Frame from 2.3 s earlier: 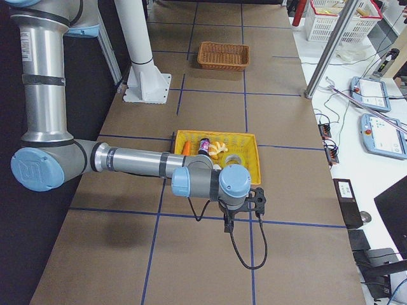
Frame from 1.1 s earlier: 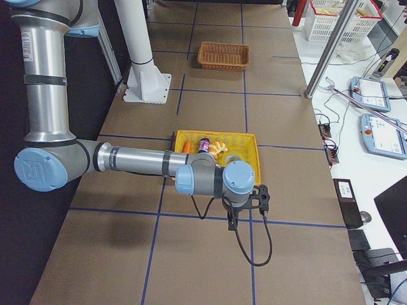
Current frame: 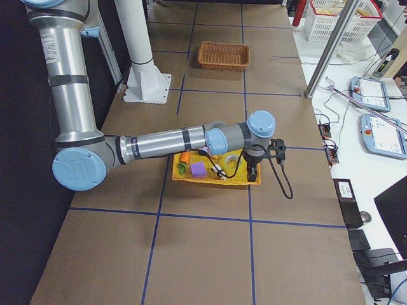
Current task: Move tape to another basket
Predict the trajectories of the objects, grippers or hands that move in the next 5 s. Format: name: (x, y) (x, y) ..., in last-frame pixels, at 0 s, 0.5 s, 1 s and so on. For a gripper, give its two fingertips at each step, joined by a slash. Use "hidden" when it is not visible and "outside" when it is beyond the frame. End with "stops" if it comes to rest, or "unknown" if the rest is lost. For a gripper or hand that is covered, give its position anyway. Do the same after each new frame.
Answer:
yellow tape roll: (233, 165) (233, 165) (233, 165) (233, 165) (233, 165) (233, 165) (237, 162) (243, 150) (250, 134) (254, 125) hidden
robot's left gripper: outside outside outside outside outside outside outside outside outside (244, 5)/(244, 9) (243, 20)/(245, 22)
robot's right gripper: (249, 158)/(250, 178) (249, 150)/(250, 168) (242, 148)/(245, 164) (238, 154)/(241, 170) (236, 161)/(239, 176) (237, 161)/(240, 173) (238, 166)/(239, 169) (243, 158)/(244, 162) (248, 141)/(248, 145) (251, 120)/(250, 124) (242, 101)/(241, 105)

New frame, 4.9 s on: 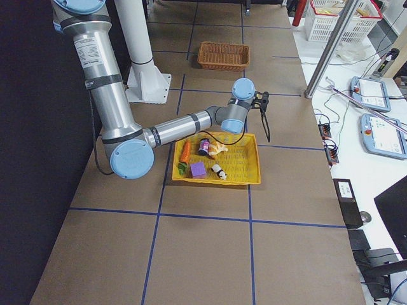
yellow tape roll: hidden hidden (230, 61) (220, 55) (206, 46) (199, 43) (196, 42) (195, 42) (195, 42) (198, 40) (203, 37)
robot's left gripper: (245, 14)/(247, 17) (236, 30)/(240, 30) (229, 34)/(235, 30) (219, 37)/(227, 28) (209, 38)/(217, 26) (202, 40)/(211, 28) (199, 42)/(207, 30) (198, 42)/(207, 30) (199, 42)/(205, 34) (201, 40)/(203, 37) (203, 37)/(205, 34)
robot's right gripper: (245, 106)/(244, 110) (237, 90)/(236, 94) (230, 75)/(229, 79) (216, 57)/(215, 61) (202, 51)/(201, 55) (195, 51)/(194, 55) (193, 50)/(192, 54) (193, 49)/(192, 53) (193, 49)/(192, 52) (194, 45)/(191, 56) (195, 44)/(191, 59)

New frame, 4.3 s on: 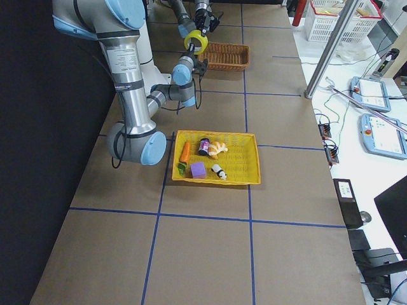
yellow tape roll: (196, 42) (201, 38) (205, 35) (212, 35) (219, 37) (223, 40) (226, 44) (226, 47) (225, 51) (224, 54) (223, 57)
robot's left gripper: (201, 40)/(203, 37) (201, 40)/(203, 37) (208, 33)/(210, 30) (216, 35)/(218, 33) (222, 38)/(224, 37) (225, 43)/(226, 42) (227, 46)/(227, 46) (226, 50)/(226, 51) (226, 48)/(225, 50) (225, 38)/(224, 41) (231, 19)/(229, 22)
robot's right gripper: (193, 47)/(191, 54) (195, 43)/(190, 58) (199, 46)/(195, 62) (214, 59)/(212, 76) (228, 78)/(227, 95) (238, 97)/(238, 112) (242, 111)/(247, 125) (243, 126)/(251, 139) (241, 131)/(250, 145) (239, 142)/(247, 156) (229, 169)/(236, 188)

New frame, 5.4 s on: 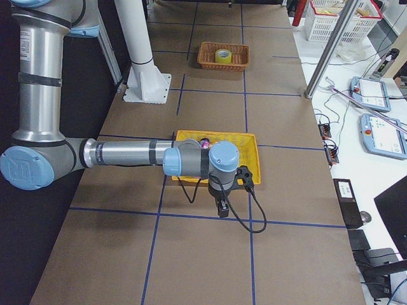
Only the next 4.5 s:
robot's left gripper: (233, 4)/(231, 8) outside outside/(226, 0) stops

